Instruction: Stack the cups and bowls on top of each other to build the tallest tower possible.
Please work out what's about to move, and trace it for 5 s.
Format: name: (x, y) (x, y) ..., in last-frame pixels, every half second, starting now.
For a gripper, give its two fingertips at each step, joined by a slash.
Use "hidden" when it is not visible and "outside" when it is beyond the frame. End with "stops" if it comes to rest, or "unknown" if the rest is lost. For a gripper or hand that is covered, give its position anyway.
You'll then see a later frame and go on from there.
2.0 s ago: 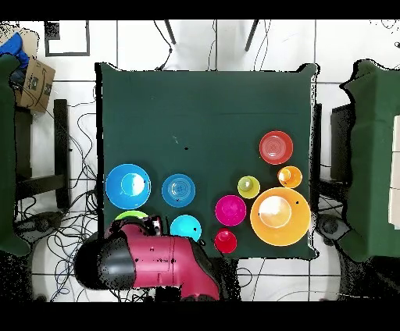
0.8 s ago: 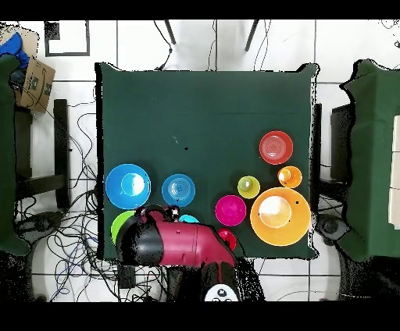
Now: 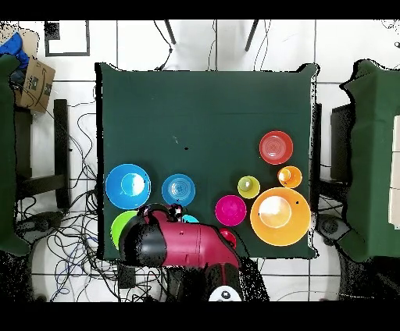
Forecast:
gripper: (161, 204)/(174, 204) (162, 201)/(176, 201) (161, 203)/(174, 203) (161, 207)/(174, 207) (159, 214)/(172, 214) (163, 220)/(175, 219) (165, 222)/(177, 221) (167, 234)/(178, 235) (169, 254)/(179, 256) (167, 269)/(178, 273) (164, 272)/(174, 275)

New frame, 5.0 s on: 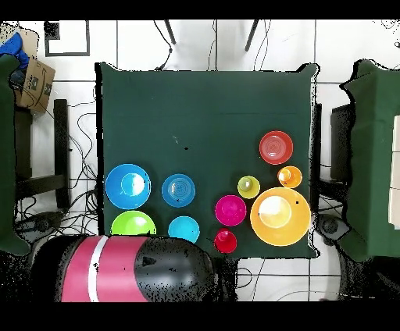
light blue cup: (184, 231) (184, 231) (184, 231) (184, 231) (184, 231) (181, 239) (181, 239) (181, 239) (184, 231) (188, 230) (191, 231)
gripper: (164, 272)/(174, 275) (161, 259)/(172, 262) (163, 255)/(174, 259) (164, 247)/(175, 250) (166, 235)/(177, 238) (169, 231)/(179, 234) (168, 231)/(179, 234) (169, 231)/(179, 234) (170, 226)/(180, 229) (174, 220)/(185, 224) (179, 221)/(183, 222)

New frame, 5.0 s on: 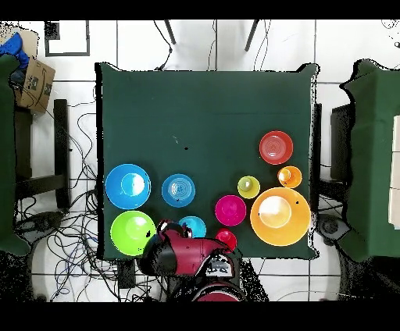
gripper: (177, 220)/(184, 223) (179, 222)/(179, 222) (178, 222)/(178, 222) (175, 224)/(175, 224) (174, 225)/(174, 225) (174, 226)/(174, 226) (174, 229)/(174, 229) (174, 229)/(174, 229) (173, 229)/(173, 229) stops

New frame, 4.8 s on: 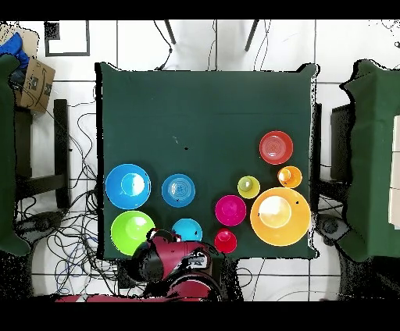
light blue cup: (187, 234) (187, 234) (186, 230) (187, 222) (189, 218) (190, 214) (191, 210) (196, 205) (203, 196) (208, 184) hidden
gripper: (171, 230)/(171, 230) (171, 230)/(171, 230) (170, 226)/(170, 226) (176, 218)/(176, 218) (181, 215)/(181, 215) (183, 212)/(183, 212) (183, 209)/(183, 209) (185, 204)/(185, 204) (194, 193)/(194, 193) (204, 184)/(204, 184) (206, 164)/(206, 164)

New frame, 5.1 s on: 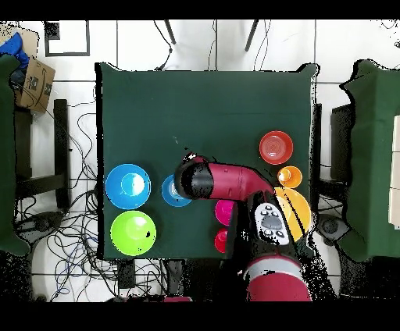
gripper: (205, 162)/(205, 162) (198, 143)/(198, 143) (188, 137)/(199, 142) (188, 142)/(199, 147) (198, 156)/(209, 161) (210, 167)/(221, 173) (212, 174)/(223, 179) (204, 172)/(215, 176) (196, 166)/(207, 171) (193, 165)/(204, 170) (190, 168)/(201, 172)

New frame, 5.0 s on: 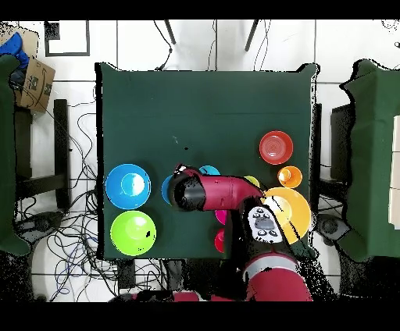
light blue cup: (208, 179) (206, 178) (206, 179) (205, 179) (206, 178) (211, 176) (215, 175) (215, 174) (215, 168) hidden hidden
small blue bowl: (178, 190) (178, 190) (177, 189) (170, 182) (166, 179) stops
gripper: (189, 168)/(200, 173) (183, 172)/(193, 176) (182, 172)/(193, 176) (186, 173)/(193, 176) (192, 172)/(192, 172) (198, 169)/(198, 169) (204, 168)/(204, 168) (203, 168)/(203, 168) (203, 158)/(203, 158) (206, 150)/(206, 150) (209, 144)/(209, 144)

